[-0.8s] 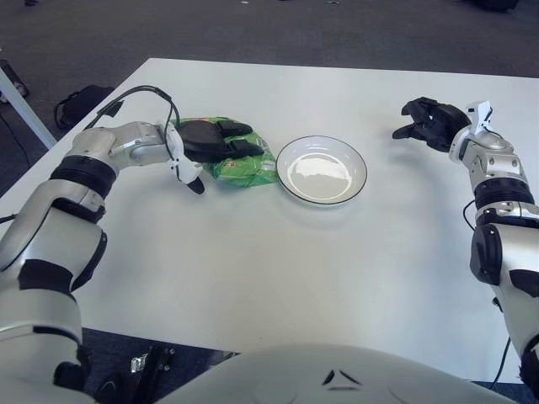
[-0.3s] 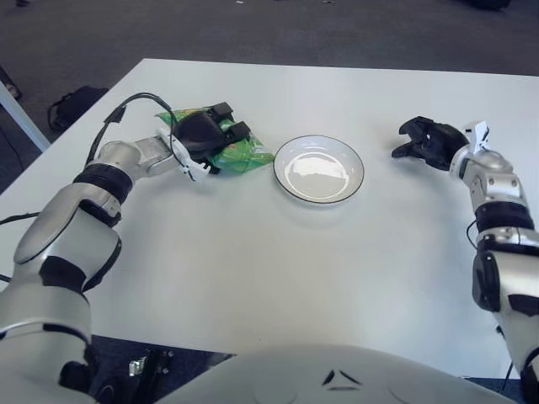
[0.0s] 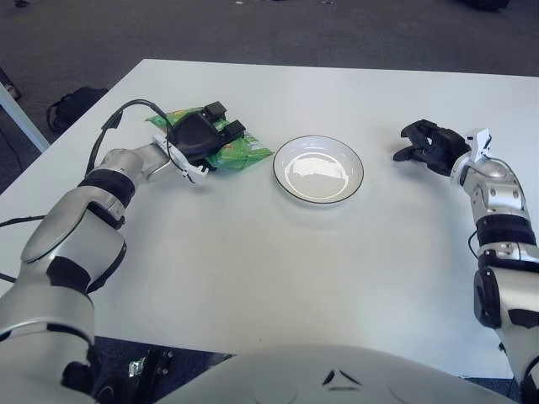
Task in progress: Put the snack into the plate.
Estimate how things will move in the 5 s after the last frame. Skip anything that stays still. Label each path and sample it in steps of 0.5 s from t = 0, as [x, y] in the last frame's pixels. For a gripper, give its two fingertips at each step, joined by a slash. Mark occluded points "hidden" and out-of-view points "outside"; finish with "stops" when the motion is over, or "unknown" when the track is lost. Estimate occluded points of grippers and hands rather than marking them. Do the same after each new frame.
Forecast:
green snack bag: [211, 140] [202, 137] [197, 139] [220, 133] [248, 131] [277, 139] [304, 150] [316, 155] [320, 158] [319, 160] [320, 166]
left gripper: [215, 167]/[244, 136] [211, 163]/[236, 132] [206, 165]/[231, 131] [220, 155]/[250, 121] [241, 154]/[272, 114] [267, 162]/[297, 120] [295, 172]/[326, 133] [309, 176]/[344, 145] [312, 180]/[349, 156] [308, 189]/[350, 165] [305, 201]/[355, 167]
right gripper: [393, 158]/[402, 135] [393, 157]/[403, 133] [392, 156]/[403, 132] [393, 148]/[407, 127] [394, 144]/[406, 126] [393, 143]/[402, 127] stops

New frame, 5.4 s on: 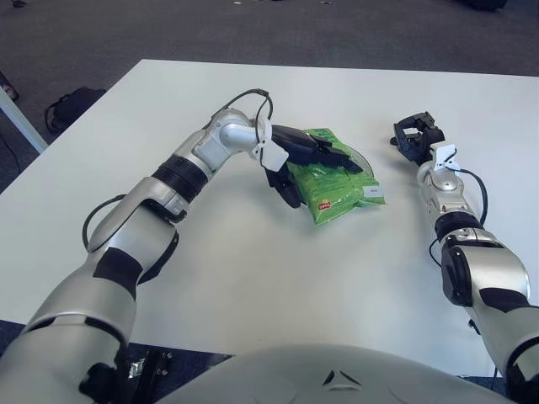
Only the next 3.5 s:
left gripper: [297, 206]/[362, 171] [291, 185]/[362, 129] [265, 145]/[331, 66] [250, 99]/[278, 75] [232, 124]/[233, 102] [217, 160]/[207, 127] [214, 166]/[206, 132] [216, 166]/[210, 134]

